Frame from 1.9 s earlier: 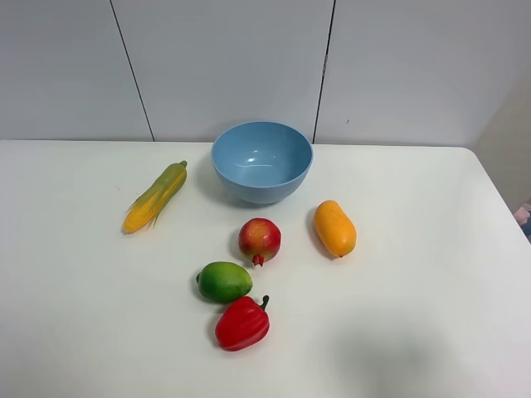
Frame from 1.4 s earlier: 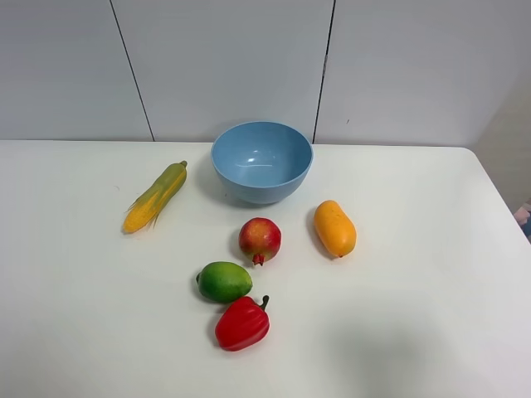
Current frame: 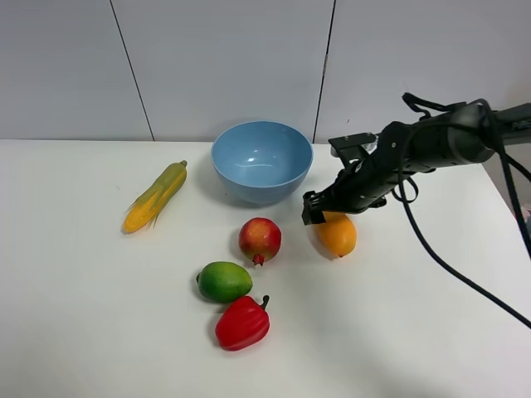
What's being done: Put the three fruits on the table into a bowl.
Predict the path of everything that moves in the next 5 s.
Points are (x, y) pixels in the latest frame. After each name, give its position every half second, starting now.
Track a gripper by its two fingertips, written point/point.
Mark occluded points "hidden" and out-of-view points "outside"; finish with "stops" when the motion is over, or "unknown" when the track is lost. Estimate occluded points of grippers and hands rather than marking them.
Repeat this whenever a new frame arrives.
orange mango: (334, 228) (336, 232) (350, 184) (313, 139) (273, 148) (268, 164) stops
black robot gripper: (316, 221)/(358, 206) (315, 233)/(354, 218) (333, 181)/(368, 172) (296, 136)/(330, 128) (260, 135)/(295, 125) (244, 131)/(283, 120) (237, 170)/(284, 159) (245, 240)/(300, 231) (243, 229)/(297, 223) (239, 233)/(291, 230) (237, 237)/(285, 236)

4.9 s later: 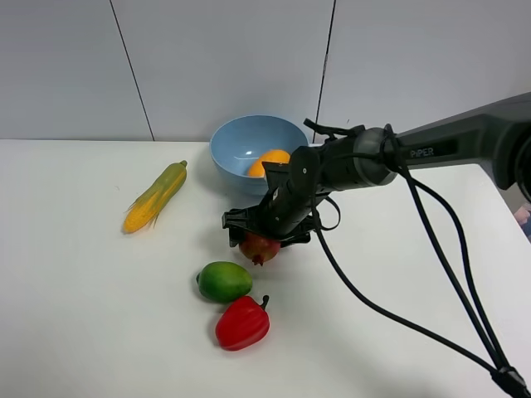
red pomegranate: (260, 240) (266, 192) (272, 143) (274, 154) (281, 155) (283, 155) (283, 155) hidden hidden hidden (283, 155)
green lime: (224, 282) (224, 282) (224, 282) (224, 282) (224, 282) (224, 282) (224, 282) (224, 282) (224, 282) (223, 276) (209, 216)
black robot gripper: (236, 245)/(285, 244) (245, 196)/(289, 195) (255, 148)/(294, 146) (256, 157)/(293, 152) (235, 144)/(285, 135) (208, 181)/(260, 162) (190, 258)/(241, 225) (203, 288)/(249, 254) (206, 297)/(247, 266) (203, 290)/(242, 261) (190, 226)/(230, 203)

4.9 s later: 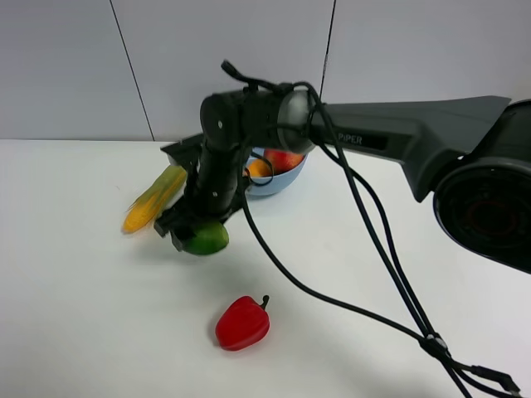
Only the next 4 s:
red pomegranate: (283, 155) (283, 155) (285, 154) (284, 152) (278, 145) stops
green lime: (202, 235) (233, 154) (245, 136) (236, 154) (232, 161) stops
black robot gripper: (182, 248)/(222, 221) (216, 158)/(255, 145) (230, 137)/(267, 128) (226, 108)/(269, 106) outside outside outside outside outside

